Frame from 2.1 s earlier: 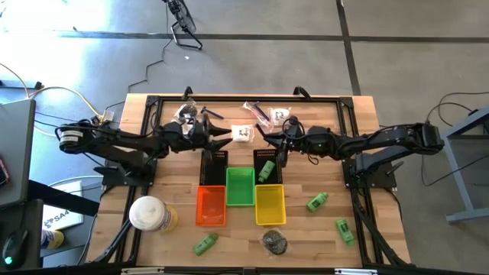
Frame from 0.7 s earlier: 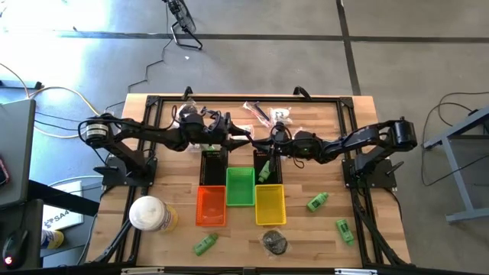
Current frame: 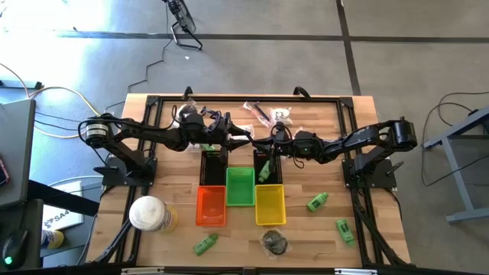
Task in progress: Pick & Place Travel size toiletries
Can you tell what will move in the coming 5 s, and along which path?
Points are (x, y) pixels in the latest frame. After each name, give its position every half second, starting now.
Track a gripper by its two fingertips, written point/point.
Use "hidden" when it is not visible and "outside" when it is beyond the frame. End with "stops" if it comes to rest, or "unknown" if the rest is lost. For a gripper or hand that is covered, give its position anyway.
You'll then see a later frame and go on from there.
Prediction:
blue disposable razor: (253, 144) (253, 145) (253, 146) (252, 148) (245, 150) (234, 154) (214, 164) (208, 170) (208, 171) (212, 171) (215, 169)
robot's left gripper: (251, 134)/(251, 141) (251, 137)/(251, 139) (251, 137)/(251, 139) (251, 138)/(251, 139) (250, 142)/(250, 143) (233, 145)/(233, 146) (213, 155)/(213, 156) (213, 166)/(213, 167) stops
robot's right gripper: (253, 144)/(253, 143) (253, 144)/(253, 143) (253, 145)/(253, 143) (252, 150)/(254, 139) (264, 146)/(268, 131) (268, 143)/(272, 130) stops

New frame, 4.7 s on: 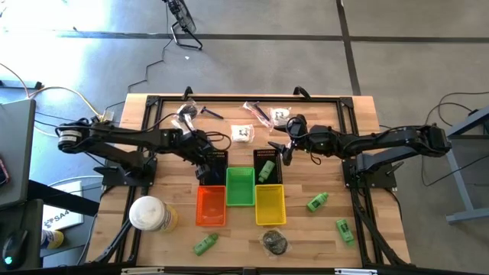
blue disposable razor: (213, 170) (216, 168) (220, 165) (221, 162) stops
robot's left gripper: (213, 164)/(214, 166) (213, 164)/(214, 166) (221, 154)/(222, 156) (225, 145)/(226, 148) (226, 150)/(227, 153) (213, 150)/(213, 153) (203, 149)/(203, 153) (199, 152)/(199, 155) stops
robot's right gripper: (268, 142)/(274, 129) (268, 142)/(274, 129) (268, 142)/(274, 129) (268, 142)/(274, 129) (269, 142)/(274, 129) (269, 143)/(274, 130) (270, 144)/(275, 132) (271, 137)/(279, 127) (274, 134)/(283, 125) (284, 128)/(295, 124) (285, 133)/(297, 131)

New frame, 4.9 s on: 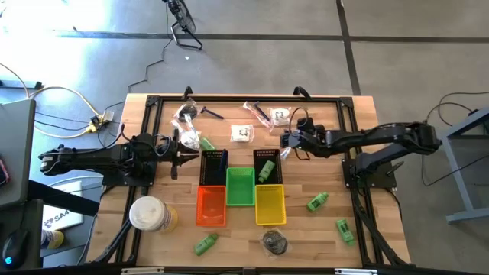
toothbrush in clear wrapper: (291, 144) (291, 144) (291, 144) (291, 143) (292, 143) (293, 143) (293, 141) (293, 138) (289, 139) (280, 148) (268, 170)
robot's right gripper: (285, 131)/(297, 129) (286, 139)/(299, 139) (288, 142)/(301, 142) (290, 143)/(300, 143) (293, 143)/(297, 143) (294, 143)/(295, 143) (295, 142)/(296, 141) (294, 136)/(295, 135) (281, 136)/(282, 135) (274, 152)/(275, 151) (268, 174)/(268, 173)

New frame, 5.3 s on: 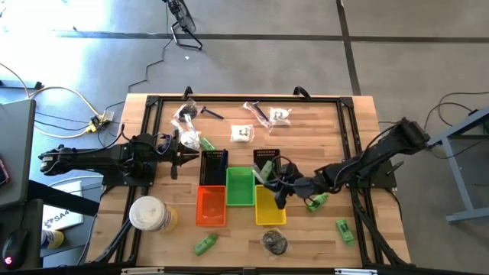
toothbrush in clear wrapper: (264, 183) (264, 193) (264, 196) stops
robot's right gripper: (265, 186)/(265, 185) (262, 196)/(262, 195) (263, 200)/(264, 197) (261, 202)/(265, 193) (268, 202)/(270, 196) (295, 211)/(297, 208) (314, 205)/(315, 204) (319, 209)/(319, 209) (312, 201)/(312, 200) (309, 195)/(309, 195) (311, 193)/(311, 193)

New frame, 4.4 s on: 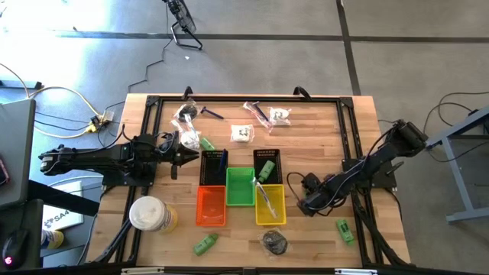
robot's right gripper: (310, 195)/(310, 195) (309, 193)/(309, 193) (313, 195)/(313, 195) (319, 190)/(319, 190) (316, 186)/(317, 186) (311, 188)/(319, 179) (313, 194)/(322, 185) (312, 198)/(321, 189) stops

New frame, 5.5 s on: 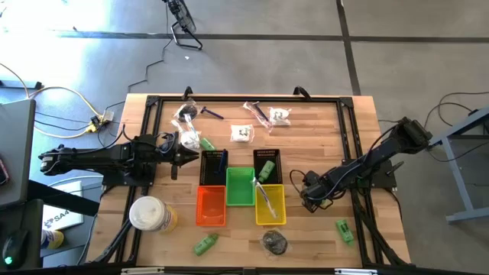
small green bottle: (319, 198) (318, 197) (304, 190) (293, 172) (277, 164) (268, 163) (267, 167) (264, 170) stops
robot's right gripper: (313, 197)/(318, 191) (312, 199)/(317, 193) (304, 194)/(308, 189) (290, 175)/(295, 170) (270, 166)/(275, 161) (265, 166)/(270, 161) (265, 172)/(269, 167) (264, 171)/(271, 162) (266, 176)/(270, 168) (270, 196)/(271, 190) (276, 195)/(277, 192)

